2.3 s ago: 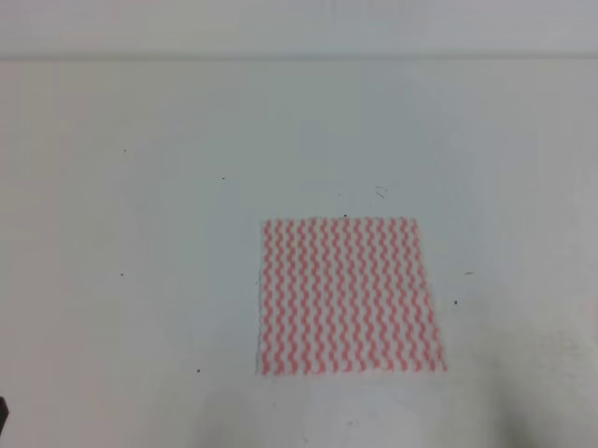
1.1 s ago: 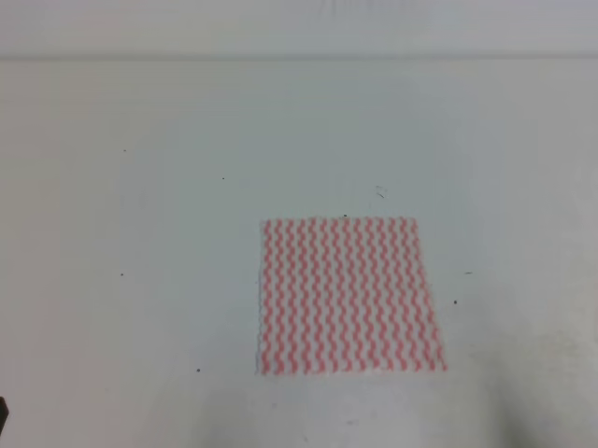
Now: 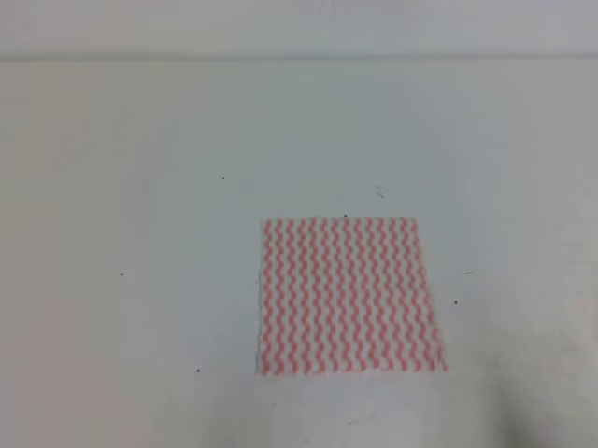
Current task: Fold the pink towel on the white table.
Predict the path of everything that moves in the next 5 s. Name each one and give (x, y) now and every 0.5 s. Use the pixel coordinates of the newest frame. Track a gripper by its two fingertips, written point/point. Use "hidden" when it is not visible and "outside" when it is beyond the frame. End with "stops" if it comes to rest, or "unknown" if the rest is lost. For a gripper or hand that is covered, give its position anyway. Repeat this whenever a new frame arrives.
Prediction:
robot's left gripper: outside outside outside (29, 298)/(30, 298) (172, 257)/(172, 257) (227, 276)/(227, 276) (237, 294)/(237, 294) stops
robot's right gripper: outside outside outside outside (570, 314)/(570, 314) (454, 306)/(454, 306) (421, 332)/(443, 338) (418, 360)/(457, 375) (418, 368)/(456, 383) (419, 366)/(450, 379) (426, 371)/(444, 378)

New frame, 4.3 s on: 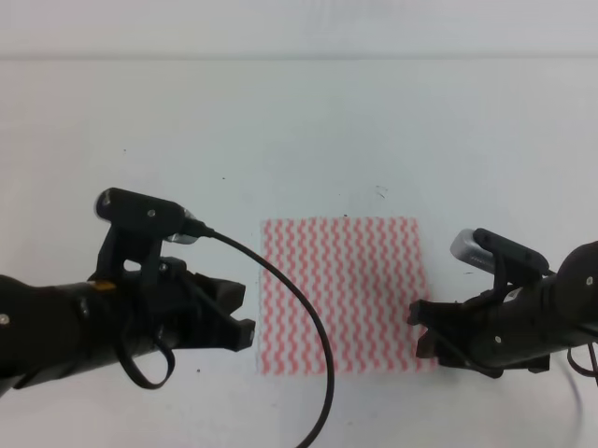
pink zigzag towel: (348, 297) (346, 297) (344, 297) (343, 298) (340, 284) (341, 279) (341, 278) stops
robot's left gripper: (237, 294)/(237, 294) (236, 294)/(237, 294) (237, 294)/(237, 294) (240, 306)/(240, 307) (241, 310)/(251, 325) (251, 307)/(275, 372) (265, 310)/(281, 379) (264, 322)/(276, 388) (256, 327)/(266, 375) (268, 348)/(269, 351) (278, 310)/(278, 310)
robot's right gripper: (418, 367)/(454, 381) (422, 368)/(446, 377) (433, 372)/(438, 374) (419, 330)/(419, 330) (414, 295)/(414, 295) (415, 290)/(415, 290) (415, 290)/(415, 290) (415, 290)/(415, 290) (415, 290)/(415, 291) (415, 293)/(415, 293) (411, 287)/(412, 287)

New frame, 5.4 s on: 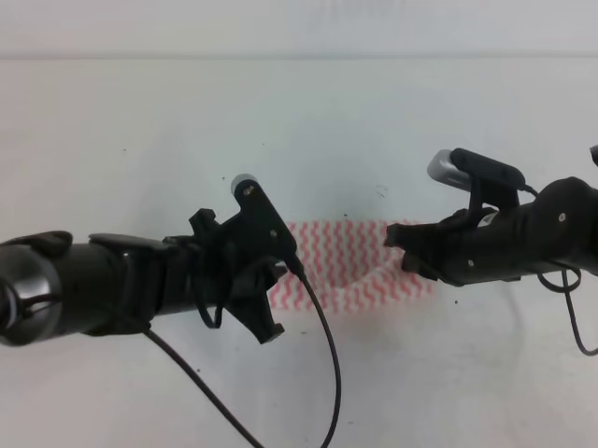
pink zigzag towel: (349, 267) (348, 263) (348, 258) (348, 254) stops
robot's left gripper: (280, 272)/(280, 273) (274, 261)/(275, 261) (270, 249)/(270, 249) (274, 242)/(274, 242) (273, 243)/(273, 243) (274, 241)/(274, 241) stops
robot's right gripper: (408, 262)/(409, 262) (406, 242)/(406, 242) (402, 228)/(403, 229) (407, 224)/(408, 224) (404, 222)/(404, 222) stops

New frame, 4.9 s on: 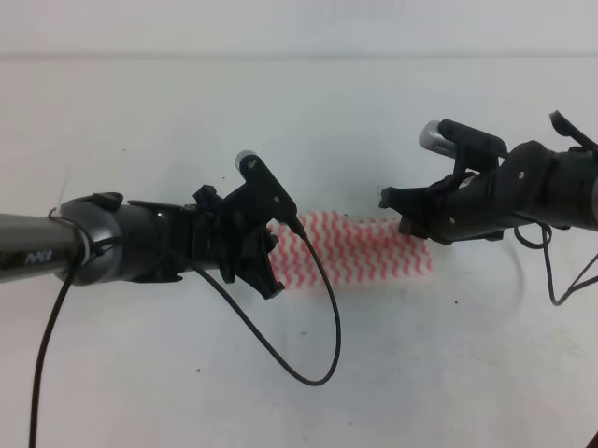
robot's left gripper: (276, 237)/(276, 237) (276, 235)/(277, 235) (278, 225)/(278, 225) (275, 223)/(275, 223) (275, 224)/(275, 224) (276, 228)/(276, 228) (268, 219)/(283, 238) (250, 160)/(295, 199) (297, 198)/(304, 203) (330, 238)/(330, 238) (348, 248)/(348, 248)

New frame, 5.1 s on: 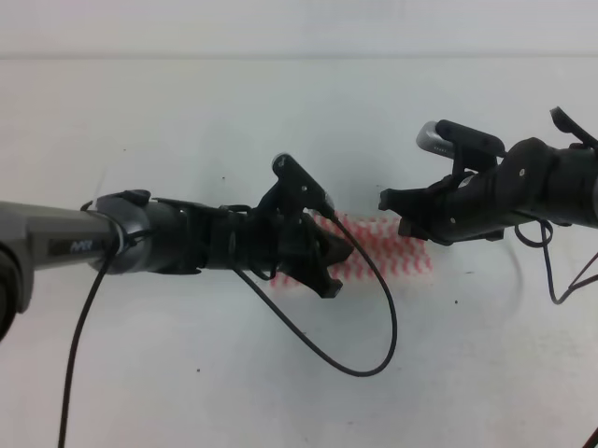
robot's left gripper: (350, 249)/(351, 249) (365, 252)/(365, 253) (382, 248)/(382, 248) (387, 230)/(387, 230) (385, 227)/(385, 227) (386, 210)/(386, 210) (373, 176)/(373, 176) (340, 175)/(341, 175) (302, 232)/(302, 232) (290, 241)/(290, 241) (289, 240)/(290, 240)
robot's right gripper: (401, 230)/(401, 230) (401, 232)/(401, 232) (401, 232)/(401, 232) (400, 229)/(403, 230) (397, 214)/(425, 222) (415, 203)/(448, 213) (408, 189)/(439, 199) (401, 189)/(429, 196) (390, 210)/(411, 215) (396, 248)/(403, 250) (409, 271)/(410, 271)

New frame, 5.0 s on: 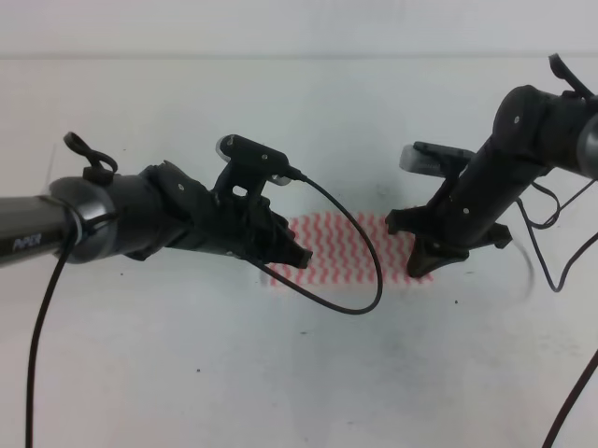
robot's left gripper: (289, 240)/(290, 240) (290, 235)/(290, 235) (287, 252)/(287, 252) (286, 253)/(286, 253) (287, 254)/(287, 255) stops
robot's right gripper: (409, 271)/(410, 271) (413, 227)/(413, 227) (413, 199)/(413, 200) (414, 212)/(416, 212) (392, 235)/(429, 244) (392, 245)/(437, 255) (391, 253)/(433, 263) (395, 270)/(427, 277) (405, 280)/(420, 283) (409, 266)/(410, 267) (380, 228)/(381, 228)

